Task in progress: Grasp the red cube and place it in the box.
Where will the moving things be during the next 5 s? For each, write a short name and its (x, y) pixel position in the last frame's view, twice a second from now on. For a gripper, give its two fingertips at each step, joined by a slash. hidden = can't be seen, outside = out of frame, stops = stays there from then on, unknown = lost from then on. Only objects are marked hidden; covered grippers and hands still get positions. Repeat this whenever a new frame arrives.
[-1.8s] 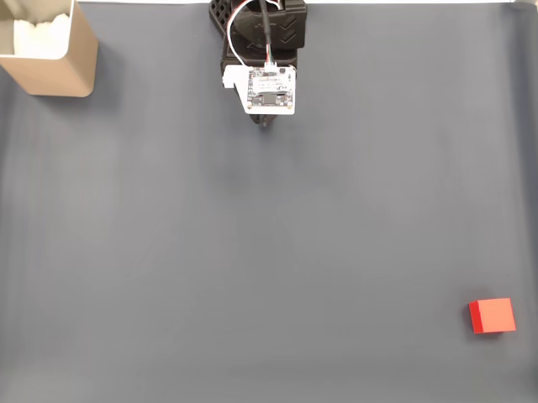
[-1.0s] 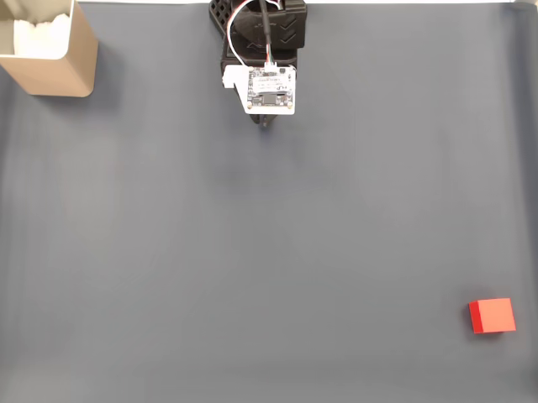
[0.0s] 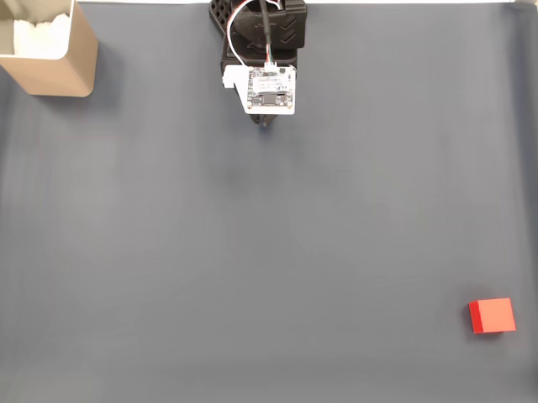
black gripper: (258, 123)/(265, 126) (258, 123)/(265, 126) (258, 123)/(265, 126) (258, 123)/(265, 126) (267, 140)/(275, 141) (276, 156)/(285, 156) (319, 182)/(329, 181) (373, 210)/(384, 208) (418, 248)/(436, 241) (446, 288)/(474, 273) (468, 312)/(498, 291)

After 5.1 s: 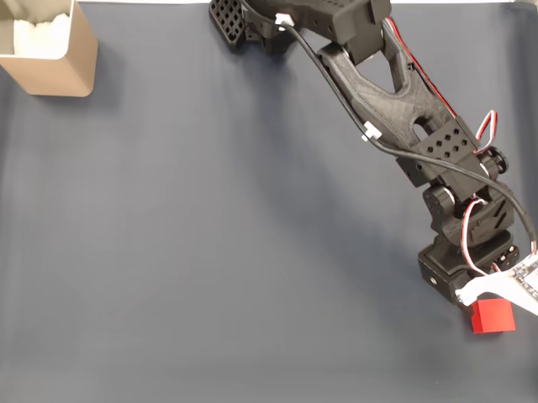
red cube: (492, 316) (492, 316) (492, 316) (492, 316) (492, 316) (499, 309) (502, 305) (501, 306) (503, 306) stops
black gripper: (472, 316)/(503, 294) (475, 323)/(505, 299) (476, 327)/(506, 301) (476, 332)/(507, 304) (478, 335)/(508, 306) (487, 329)/(513, 300) (490, 324)/(516, 296) (483, 318)/(511, 294) (485, 318)/(513, 293) stops

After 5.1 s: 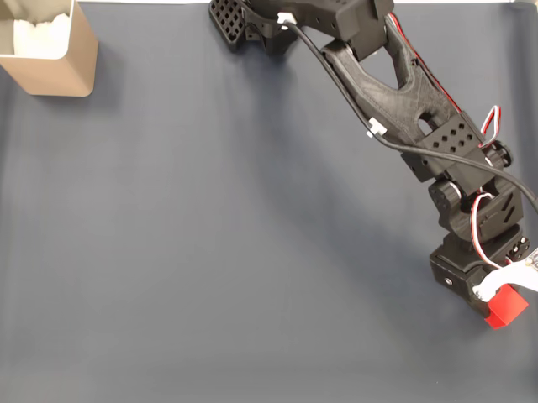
red cube: (505, 306) (477, 284) (420, 236) (343, 230) (251, 227) (194, 209) (140, 175) (67, 113) (28, 64) (14, 29) (14, 9)
black gripper: (488, 317)/(517, 291) (458, 296)/(492, 269) (398, 246)/(439, 225) (319, 236)/(367, 225) (229, 226)/(277, 233) (172, 204)/(220, 221) (119, 161)/(166, 191) (57, 91)/(87, 134) (20, 39)/(37, 87) (10, 5)/(18, 53) (12, 0)/(16, 31)

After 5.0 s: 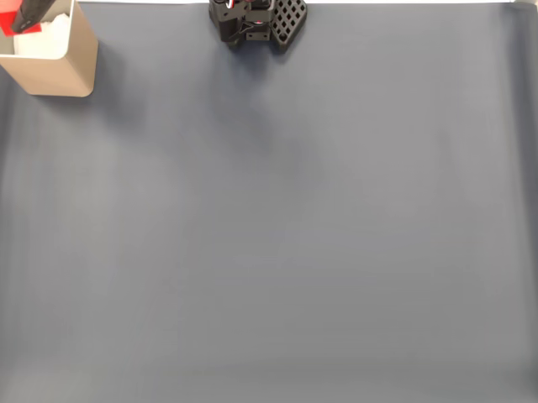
red cube: (14, 9) (16, 6) (17, 4) (18, 3) (19, 6) (29, 20) (38, 35) (45, 47) hidden hidden hidden
black gripper: (12, 0)/(16, 31) (14, 0)/(16, 25) (15, 0)/(17, 18) (16, 0)/(17, 16) (16, 0)/(17, 18) (15, 0)/(18, 27) (15, 0)/(20, 37) (18, 9)/(25, 51) (35, 54)/(42, 84) (53, 100)/(59, 116) (102, 153)/(111, 161)

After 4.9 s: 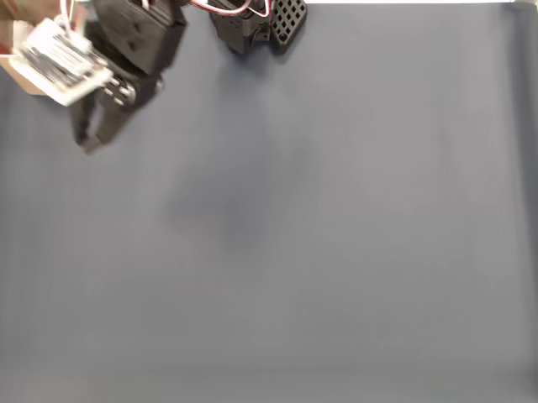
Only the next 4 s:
black gripper: (80, 143)/(87, 152) (192, 194)/(203, 197) (254, 175)/(264, 175) (258, 166)/(267, 168) (256, 152)/(264, 154) (254, 130)/(261, 132) (254, 124)/(261, 127) stops

